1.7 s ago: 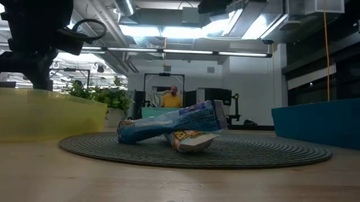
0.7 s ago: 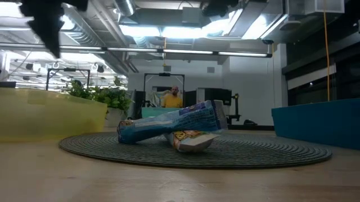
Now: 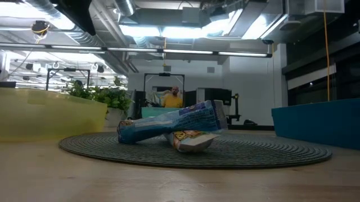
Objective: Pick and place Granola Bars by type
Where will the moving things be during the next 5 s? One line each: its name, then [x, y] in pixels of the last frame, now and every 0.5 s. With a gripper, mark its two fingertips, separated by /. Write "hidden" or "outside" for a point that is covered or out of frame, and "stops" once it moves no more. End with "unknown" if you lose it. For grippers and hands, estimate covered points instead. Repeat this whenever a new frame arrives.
blue granola bar: [173, 122] [173, 122] [173, 122] [173, 122] [173, 122] [173, 122] [175, 115] [182, 79] [189, 43] [198, 33] [204, 50]
robot's left gripper: [87, 31]/[93, 34] [89, 31]/[94, 36] [93, 28]/[96, 34] [95, 26]/[98, 32] [91, 31]/[95, 35] [92, 31]/[97, 34] [93, 30]/[97, 34] [93, 30]/[97, 34] [93, 30]/[98, 34] [100, 28]/[106, 34] [110, 27]/[119, 32]
robot's right gripper: outside outside outside/[189, 5] [204, 26]/[197, 46] [201, 71]/[198, 85] [196, 102]/[196, 110] [198, 111]/[197, 115] [207, 99]/[206, 100] [209, 37]/[209, 38] [211, 27]/[211, 27] [218, 48]/[218, 48]

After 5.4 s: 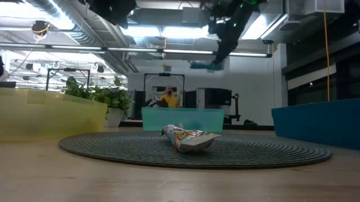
blue granola bar: [206, 66] [198, 95] [194, 112] [192, 121] [192, 124] stops
robot's left gripper: [116, 25]/[126, 29] [116, 26]/[126, 30] [116, 27]/[126, 31] [117, 28]/[126, 32] [117, 28]/[126, 32] [117, 28]/[126, 32] [116, 27]/[125, 31] [114, 24]/[123, 28] [118, 23]/[124, 26] [124, 14]/[129, 15] [123, 4]/[128, 1]
robot's right gripper: [217, 63]/[217, 63] [208, 92]/[208, 92] [200, 103]/[200, 103] [204, 116]/[204, 115] [203, 116]/[204, 116] [203, 101]/[205, 101] [205, 59]/[201, 62] [225, 22]/[215, 27] outside outside [148, 7]/[153, 27]

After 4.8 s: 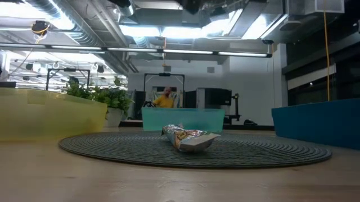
silver and orange Chewy granola bar: [188, 139] [188, 139] [191, 139] [193, 140] [197, 141] [191, 115] [206, 59] [222, 16] [238, 3] [277, 13] [305, 41]
robot's left gripper: [124, 7]/[129, 6] [122, 1]/outside [122, 1]/outside [122, 0]/outside outside outside [122, 0]/outside [122, 0]/outside [122, 1]/[127, 2] [123, 4]/[127, 5] [123, 4]/[128, 6]
robot's right gripper: outside [141, 66]/[161, 83] [167, 125]/[191, 127] [171, 127]/[192, 130] [181, 129]/[186, 130] [178, 88]/[178, 89] [190, 29]/[190, 29] outside outside outside [310, 10]/[310, 10]

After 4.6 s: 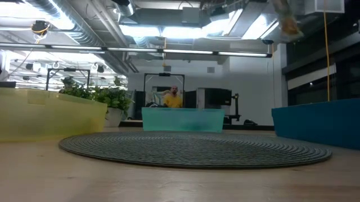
silver and orange Chewy granola bar: [285, 16] [309, 47] [334, 79] [346, 97] [347, 107] [339, 104] hidden hidden hidden hidden hidden
robot's left gripper: [123, 4]/[127, 5] [123, 5]/[128, 7] [122, 10]/[130, 10] [122, 10]/[130, 10] [122, 14]/[130, 15] [122, 19]/[131, 20] [122, 19]/[131, 20] [111, 5]/[111, 5] outside [102, 31]/[102, 31] [100, 54]/[100, 54]
robot's right gripper: outside [316, 16]/[316, 16] [318, 49]/[318, 49] [336, 72]/[336, 72] [340, 89]/[340, 89] [328, 80]/[328, 82] [297, 40]/[296, 49] [286, 8]/[286, 8] outside [281, 10]/[282, 10] [282, 14]/[282, 14]

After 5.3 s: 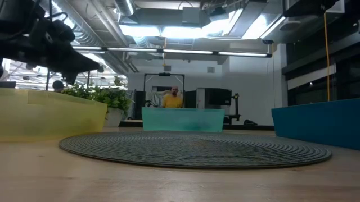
robot's left gripper: [99, 66]/[99, 66] [96, 41]/[96, 41] [94, 44]/[94, 44] [97, 50]/[97, 50] [94, 44]/[94, 44] stops
robot's right gripper: [283, 16]/[283, 16] [285, 20]/[285, 20] [284, 19]/[284, 19] [284, 19]/[284, 19] [284, 19]/[284, 19] [280, 26]/[280, 26] [272, 27]/[272, 27] [285, 54]/[285, 54] [284, 58]/[283, 59] [284, 61]/[283, 62] [284, 61]/[283, 62]

